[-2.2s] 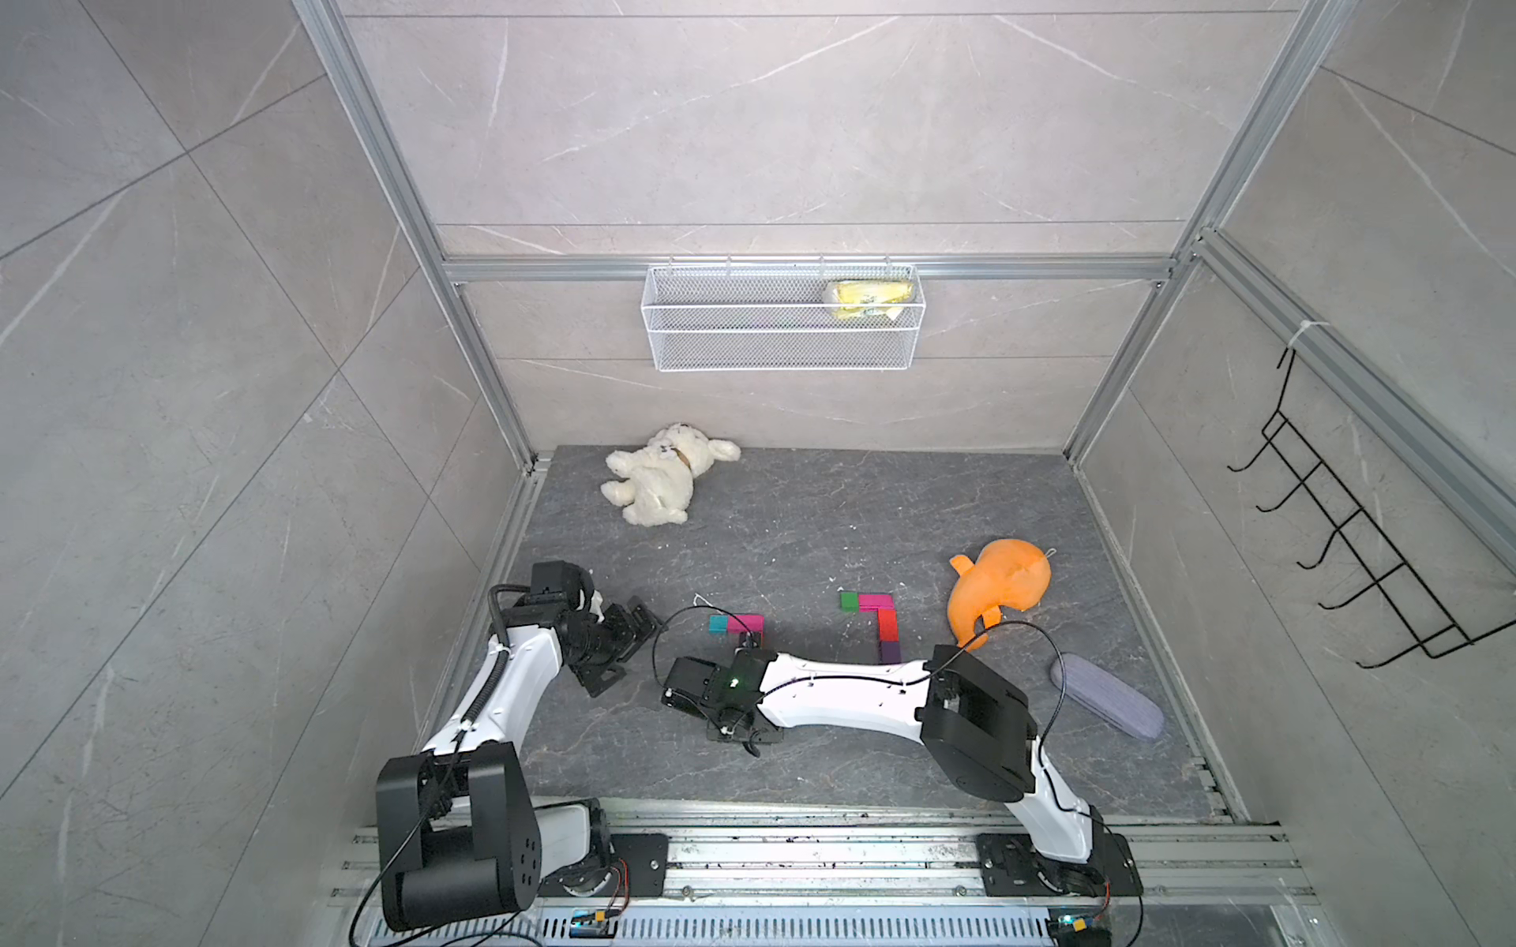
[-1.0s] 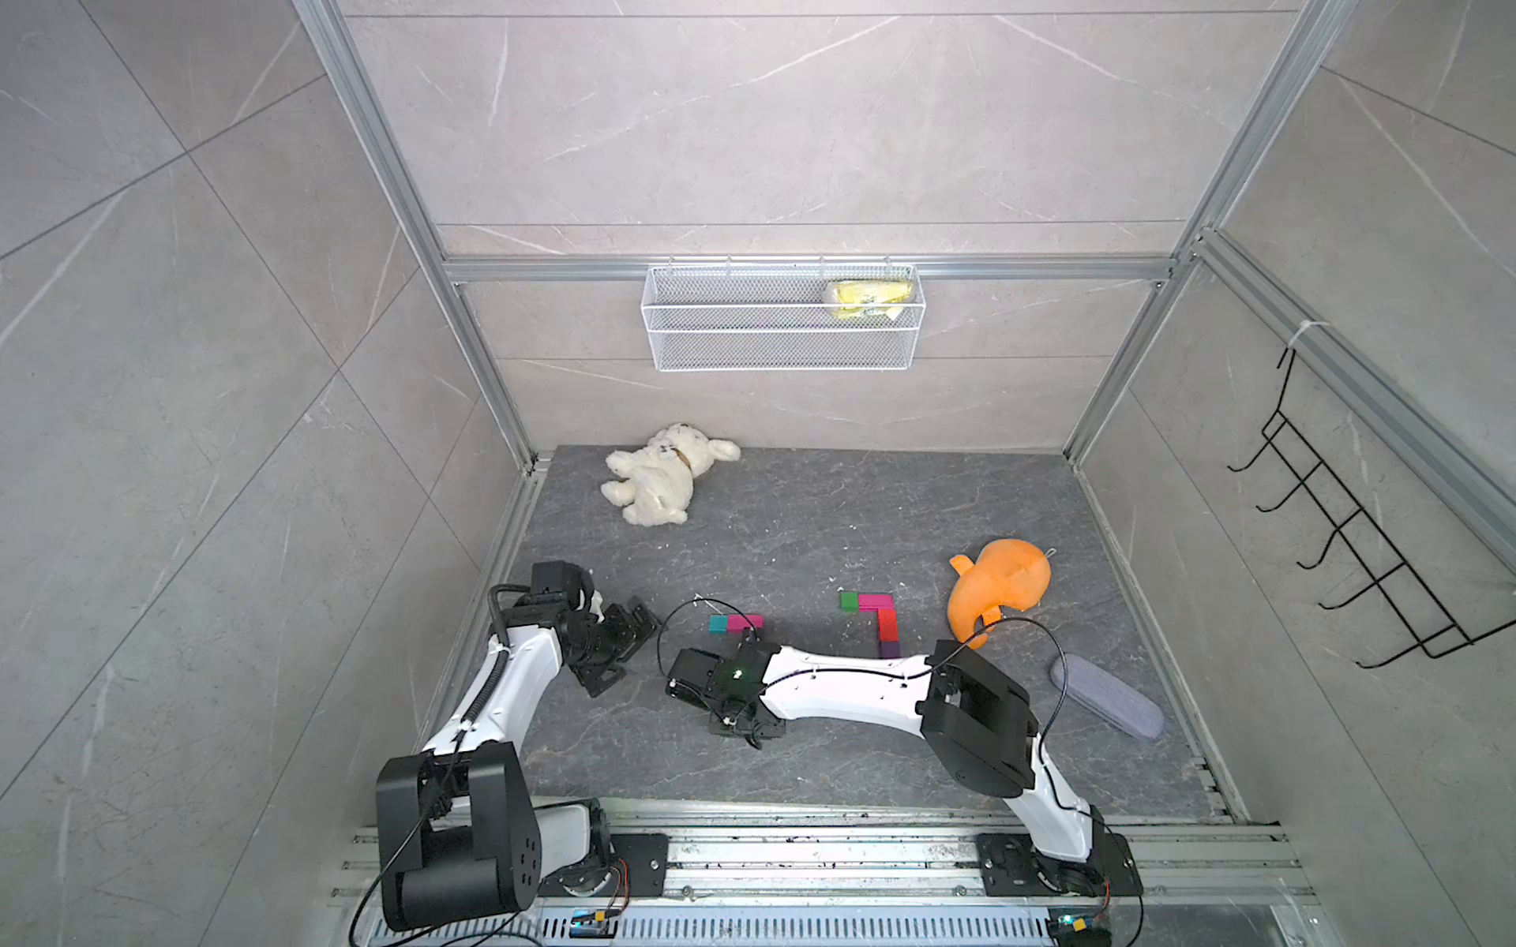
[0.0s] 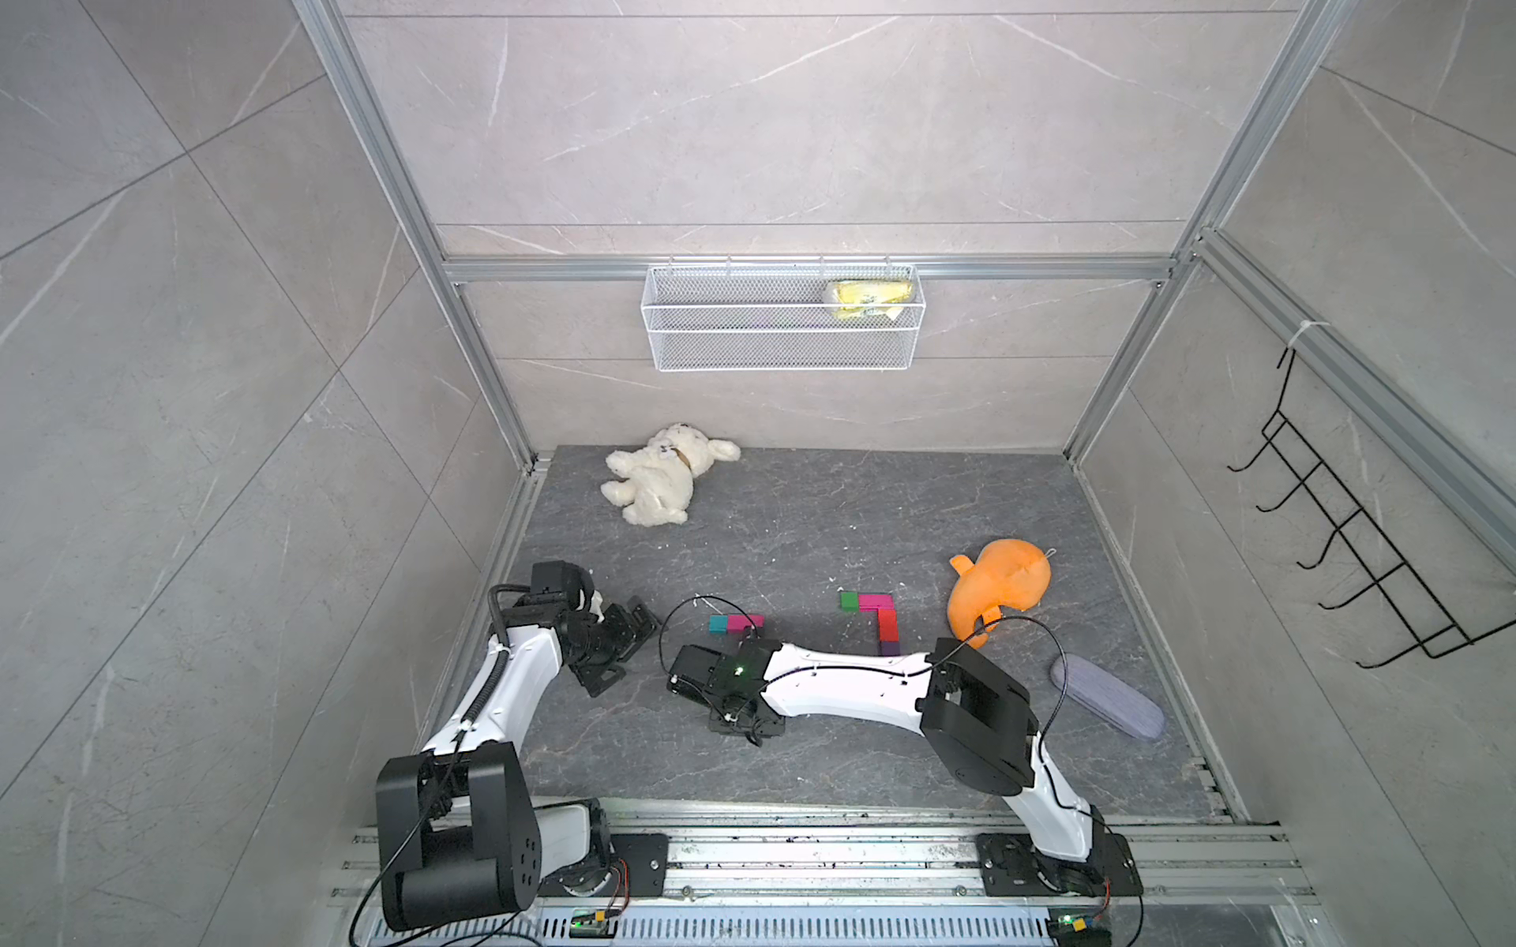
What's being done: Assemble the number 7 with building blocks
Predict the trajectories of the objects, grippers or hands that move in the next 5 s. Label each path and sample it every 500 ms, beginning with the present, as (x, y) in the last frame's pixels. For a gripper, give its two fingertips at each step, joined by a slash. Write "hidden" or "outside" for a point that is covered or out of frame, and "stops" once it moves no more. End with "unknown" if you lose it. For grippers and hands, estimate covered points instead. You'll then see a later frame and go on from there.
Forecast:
robot's left gripper: (625, 668)/(664, 628) (625, 668)/(664, 628) (625, 668)/(664, 628) (625, 668)/(664, 628) (625, 668)/(664, 628) (625, 668)/(664, 628) (620, 664)/(661, 625) (597, 630)/(644, 599) (611, 587)/(671, 581) (592, 597)/(652, 599) (589, 589)/(647, 591)
robot's right gripper: (738, 717)/(758, 719) (738, 716)/(757, 717) (737, 715)/(757, 717) (738, 715)/(758, 716) (736, 713)/(759, 715) (725, 710)/(763, 713) (714, 687)/(777, 689) (783, 618)/(846, 604) (856, 585)/(917, 565) (943, 574)/(1004, 570) (953, 587)/(1013, 588)

